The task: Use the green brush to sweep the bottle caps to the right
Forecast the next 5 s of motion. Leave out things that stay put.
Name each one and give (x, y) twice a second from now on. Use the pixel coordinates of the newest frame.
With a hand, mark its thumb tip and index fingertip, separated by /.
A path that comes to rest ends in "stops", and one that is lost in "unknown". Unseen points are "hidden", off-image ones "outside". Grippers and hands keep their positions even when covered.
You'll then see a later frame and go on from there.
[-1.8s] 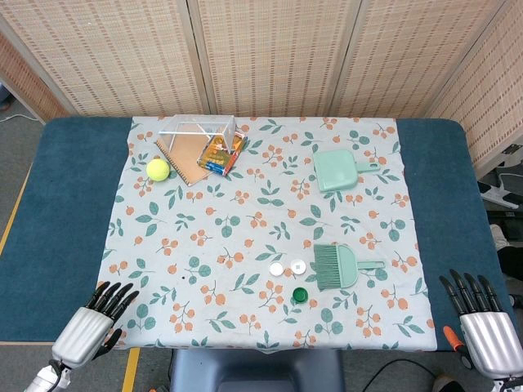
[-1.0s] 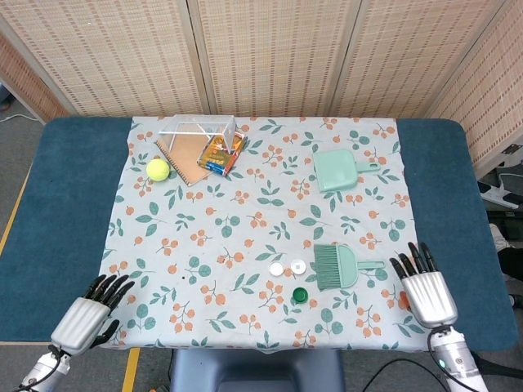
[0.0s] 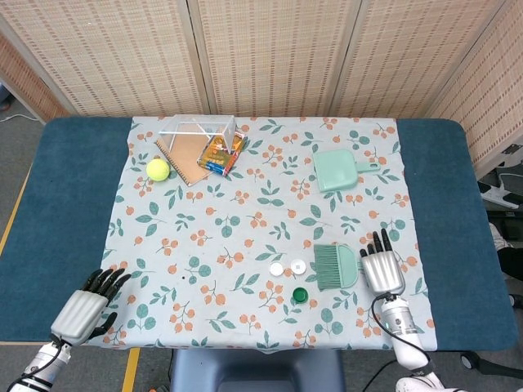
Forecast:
green hand brush: (343, 266) (344, 266) (345, 265) (346, 261) (319, 267) (287, 275) (276, 276) (302, 268) (346, 257) (401, 247) (369, 244)
right robot hand: (372, 271)/(362, 250) (372, 270)/(361, 252) (374, 268)/(364, 252) (378, 265)/(366, 248) (354, 268)/(340, 252) (320, 271)/(311, 257) (305, 270)/(302, 256) (329, 262)/(326, 249) (374, 253)/(371, 240) (430, 246)/(428, 233) (406, 247)/(386, 231)

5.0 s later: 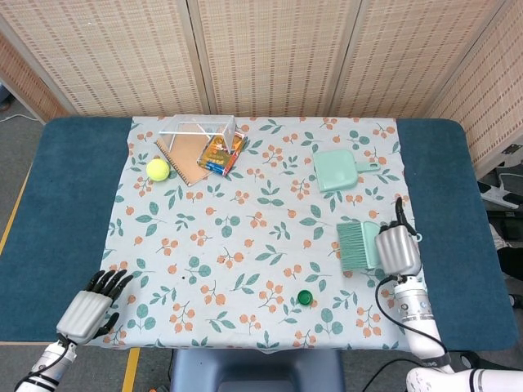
green hand brush: (369, 244) (302, 283) (311, 288) (341, 279) (376, 269) (403, 256) (383, 256) (354, 252) (322, 277) (340, 294) (357, 300)
white bottle cap: hidden (387, 243) (387, 243) (387, 243) hidden hidden hidden hidden (370, 239) stops
white bottle cap with printed mark: hidden (392, 256) (392, 256) hidden hidden hidden hidden hidden (372, 253) stops
green bottle cap: (305, 297) hidden hidden hidden hidden hidden hidden hidden (381, 266) stops
right robot hand: (406, 247)/(386, 231) (337, 275)/(320, 263) (342, 278)/(332, 266) (371, 269)/(365, 258) (409, 258)/(404, 247) (436, 248)/(429, 238) (397, 252)/(379, 236) (377, 250)/(359, 234) (349, 271)/(331, 255) (367, 287)/(351, 274) (381, 292)/(367, 278)

